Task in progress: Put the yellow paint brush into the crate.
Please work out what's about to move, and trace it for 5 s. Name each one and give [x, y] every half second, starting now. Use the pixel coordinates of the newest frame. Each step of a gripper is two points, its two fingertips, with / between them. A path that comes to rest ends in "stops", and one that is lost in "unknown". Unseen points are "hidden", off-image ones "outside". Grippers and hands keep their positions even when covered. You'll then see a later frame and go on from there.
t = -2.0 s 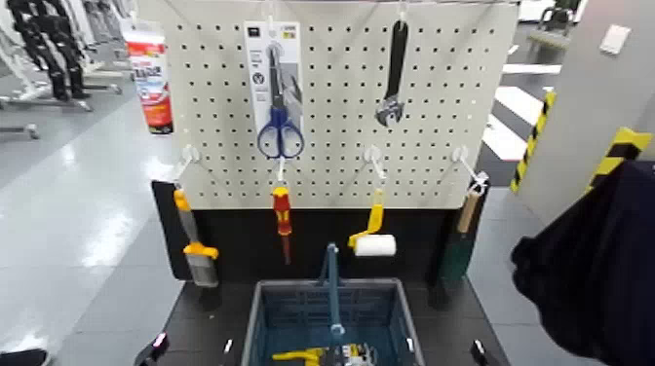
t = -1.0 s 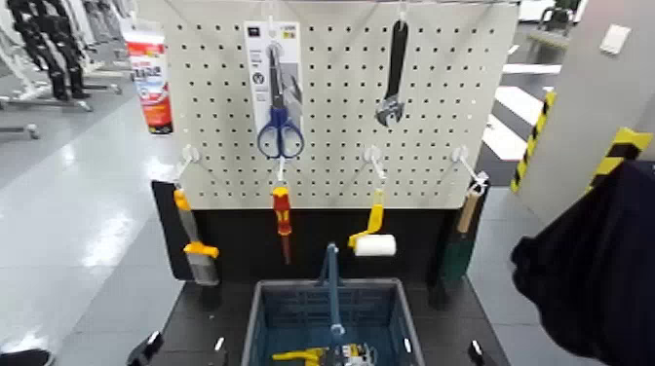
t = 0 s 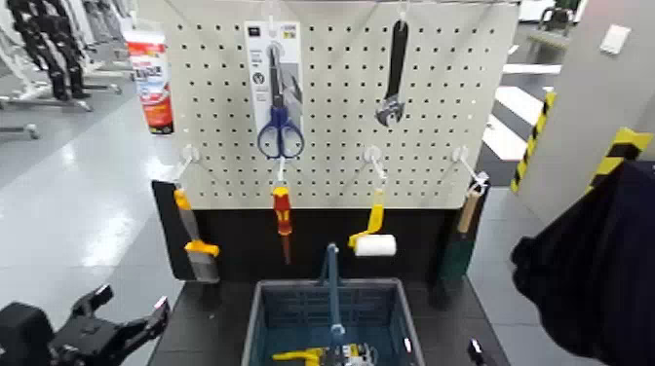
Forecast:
yellow paint brush: [196, 241] [195, 244] [196, 241] [195, 243] [196, 242] [196, 242] [195, 243] [199, 240] [202, 237] [203, 235] [206, 228]
robot's left gripper: [111, 292]/[166, 304] [109, 274]/[157, 290] [118, 252]/[157, 271] [144, 240]/[176, 262] [159, 229]/[188, 251] [170, 220]/[197, 242] [186, 220]/[202, 234] [197, 221]/[200, 224] [199, 217]/[203, 220] [199, 216]/[204, 219] [198, 205]/[202, 208]

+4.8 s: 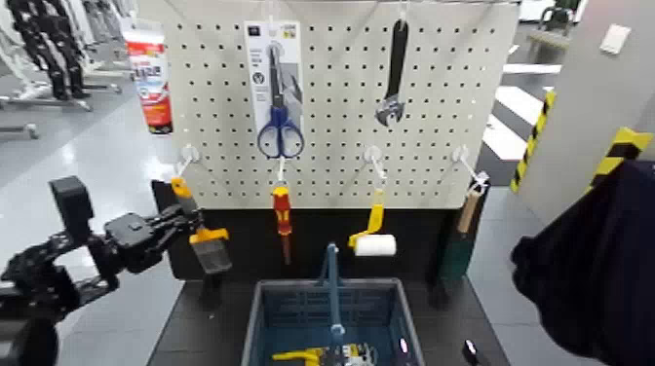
yellow paint brush: [202, 231] [213, 223] [230, 226] [256, 240] [282, 271] [305, 303] [314, 327] [311, 341] [303, 344] [305, 354] [305, 354]
robot's left gripper: [197, 210]/[201, 213] [205, 201]/[209, 203] [223, 202]/[227, 204] [248, 216]/[252, 218] [271, 246]/[274, 247] [300, 280]/[303, 282] [312, 298]/[315, 299] [300, 290]/[317, 296] [277, 277]/[304, 288] [231, 259]/[271, 274] [193, 274]/[244, 288]

